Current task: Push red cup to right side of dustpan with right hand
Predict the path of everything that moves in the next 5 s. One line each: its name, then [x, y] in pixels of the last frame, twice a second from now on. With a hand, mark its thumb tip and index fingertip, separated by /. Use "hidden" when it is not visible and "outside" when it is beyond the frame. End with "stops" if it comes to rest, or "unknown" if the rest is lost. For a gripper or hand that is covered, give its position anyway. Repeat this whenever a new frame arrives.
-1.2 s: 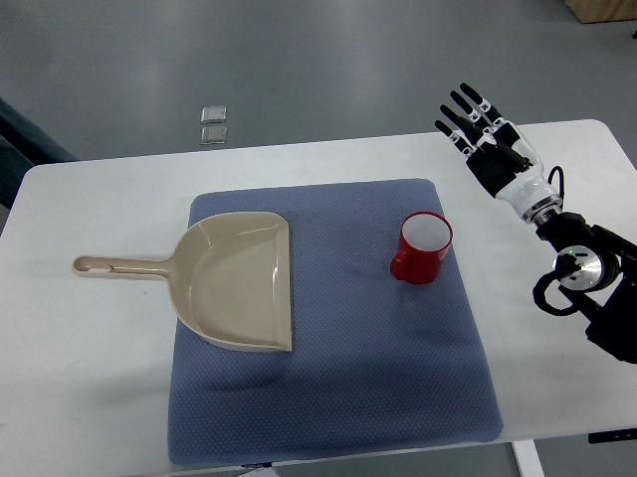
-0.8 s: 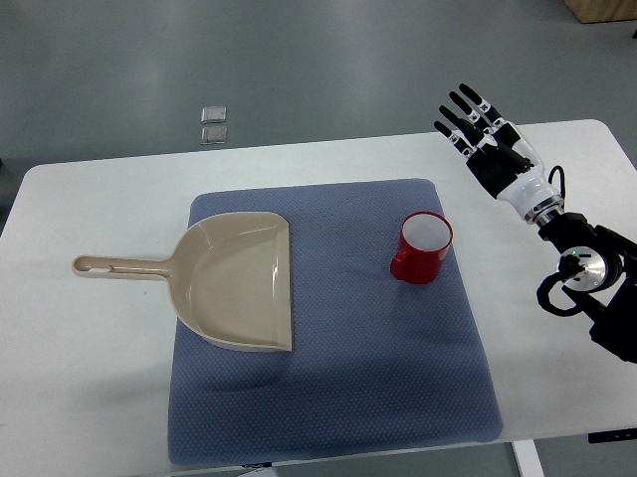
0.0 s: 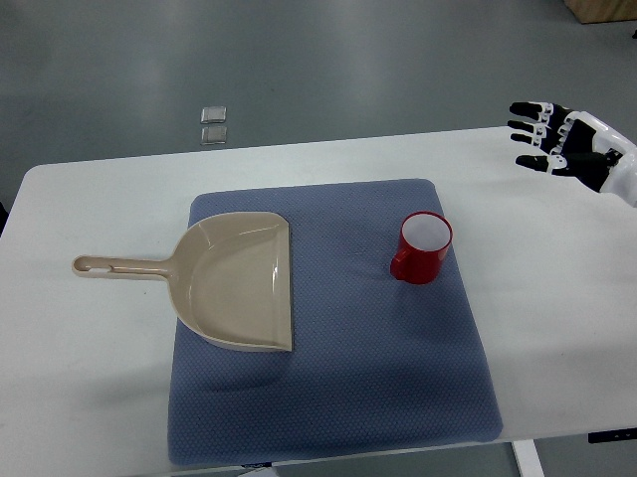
red cup: [422, 247] [422, 247] [422, 247] [421, 248] [420, 248] [420, 248] [408, 251] [388, 256] [368, 260] [360, 268] [340, 277]
right robot hand: [517, 160]/[511, 107] [502, 209]/[488, 152] [493, 257]/[473, 205] [460, 265]/[446, 209] [432, 268]/[421, 211] [412, 265]/[398, 211] [392, 266]/[378, 212] [372, 270]/[360, 215] [352, 273]/[341, 218] [345, 280]/[334, 223] [327, 286]/[317, 228]

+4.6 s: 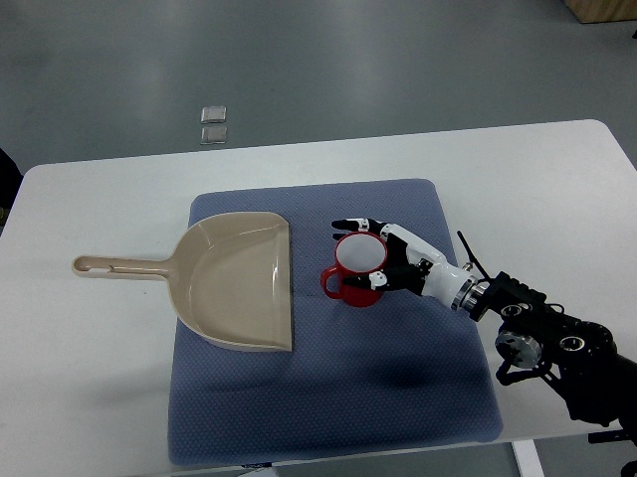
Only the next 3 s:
red cup: [358, 269] [336, 279] [324, 285] [325, 289] [328, 291] stops
right robot hand: [343, 281]/[332, 224] [323, 287]/[313, 229] [312, 291]/[301, 232] [330, 272]/[320, 215] [382, 203]/[381, 157] [429, 143]/[440, 114] [437, 136]/[448, 117]

